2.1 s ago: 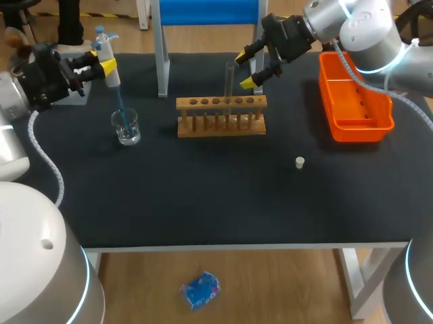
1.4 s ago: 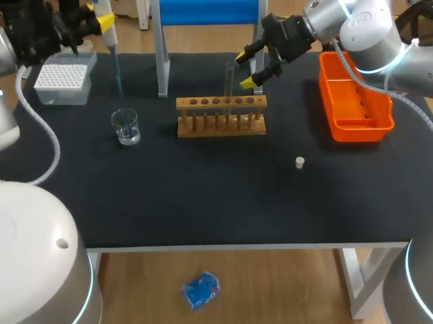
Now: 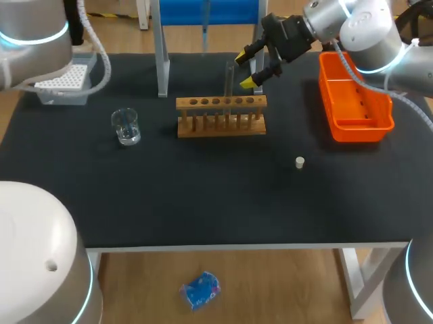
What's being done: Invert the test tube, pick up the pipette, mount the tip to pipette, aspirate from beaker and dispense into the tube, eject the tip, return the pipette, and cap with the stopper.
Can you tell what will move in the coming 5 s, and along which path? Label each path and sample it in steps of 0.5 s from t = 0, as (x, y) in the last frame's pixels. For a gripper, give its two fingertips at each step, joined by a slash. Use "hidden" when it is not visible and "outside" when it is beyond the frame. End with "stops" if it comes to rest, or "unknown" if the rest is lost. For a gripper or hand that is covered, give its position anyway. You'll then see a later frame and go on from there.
white pipette with blue tip: (206, 14) (235, 14) (236, 14) (235, 13) stops

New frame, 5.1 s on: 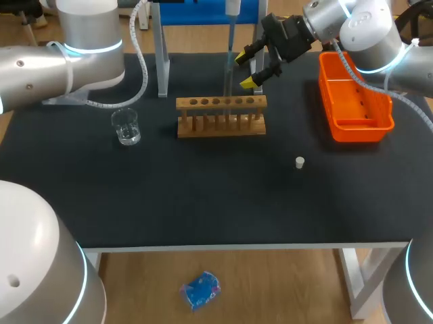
white pipette with blue tip: (233, 12) (235, 13) (235, 13) (234, 13) (232, 14) (231, 15) (231, 16) (231, 18) (231, 22) stops
robot's left gripper: outside outside outside outside outside outside outside outside/(240, 0) outside/(239, 5) (236, 2)/(239, 7) (236, 4)/(239, 9)

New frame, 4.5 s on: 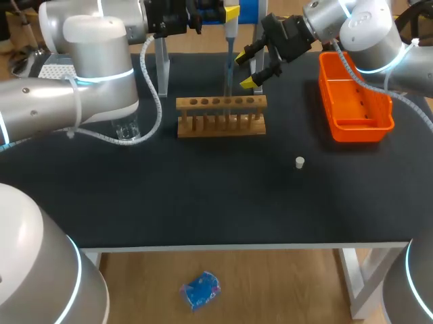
robot's right gripper: (240, 86)/(235, 65) (240, 86)/(235, 65) (240, 86)/(235, 65) (240, 86)/(235, 65) (240, 86)/(235, 65) (242, 81)/(237, 60) (270, 43)/(263, 20) (281, 8)/outside outside outside outside

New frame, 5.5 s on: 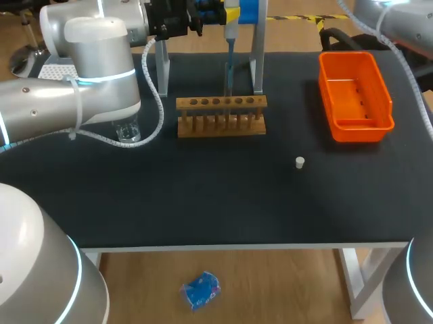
robot's right gripper: outside outside outside outside outside outside outside outside outside outside (285, 45)/(276, 23)

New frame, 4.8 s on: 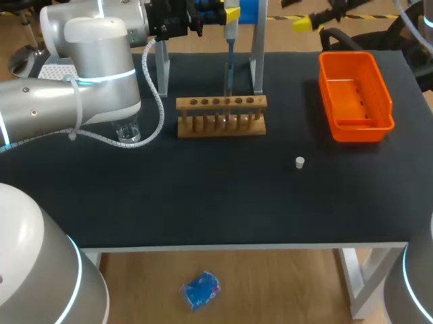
white pipette with blue tip: (231, 26) (231, 26) (231, 26) (231, 26) (231, 26) (231, 26) (231, 26) (231, 21) (232, 16) (233, 12) (237, 12)
robot's left gripper: (236, 3)/(239, 9) (236, 3)/(239, 9) (236, 3)/(239, 9) (236, 3)/(239, 9) (236, 3)/(239, 9) (236, 3)/(240, 9) (236, 4)/(240, 9) outside/(239, 2) outside outside outside
robot's right gripper: (289, 30)/(278, 9) (283, 47)/(277, 24) (268, 72)/(264, 47) (255, 85)/(249, 61) (245, 85)/(239, 64) stops

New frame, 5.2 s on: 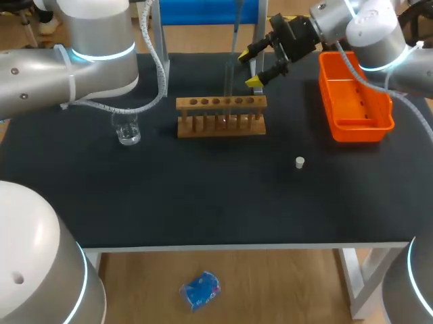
white pipette with blue tip: (238, 12) (253, 14) (258, 29) (261, 63) (261, 70) (259, 92) (258, 98) (257, 103) (256, 107) stops
robot's left gripper: outside outside (269, 6)/(272, 14) (267, 45)/(271, 53) (267, 46)/(271, 54) (266, 80)/(269, 87) (263, 91)/(266, 98) (261, 93)/(265, 101) stops
robot's right gripper: (245, 84)/(238, 64) (262, 79)/(254, 57) (272, 98)/(262, 71) (285, 122)/(275, 93) (285, 124)/(276, 95) (286, 136)/(277, 109) (271, 129)/(263, 101) (258, 125)/(249, 98) (249, 124)/(241, 100) (247, 119)/(242, 106) (245, 117)/(243, 110)

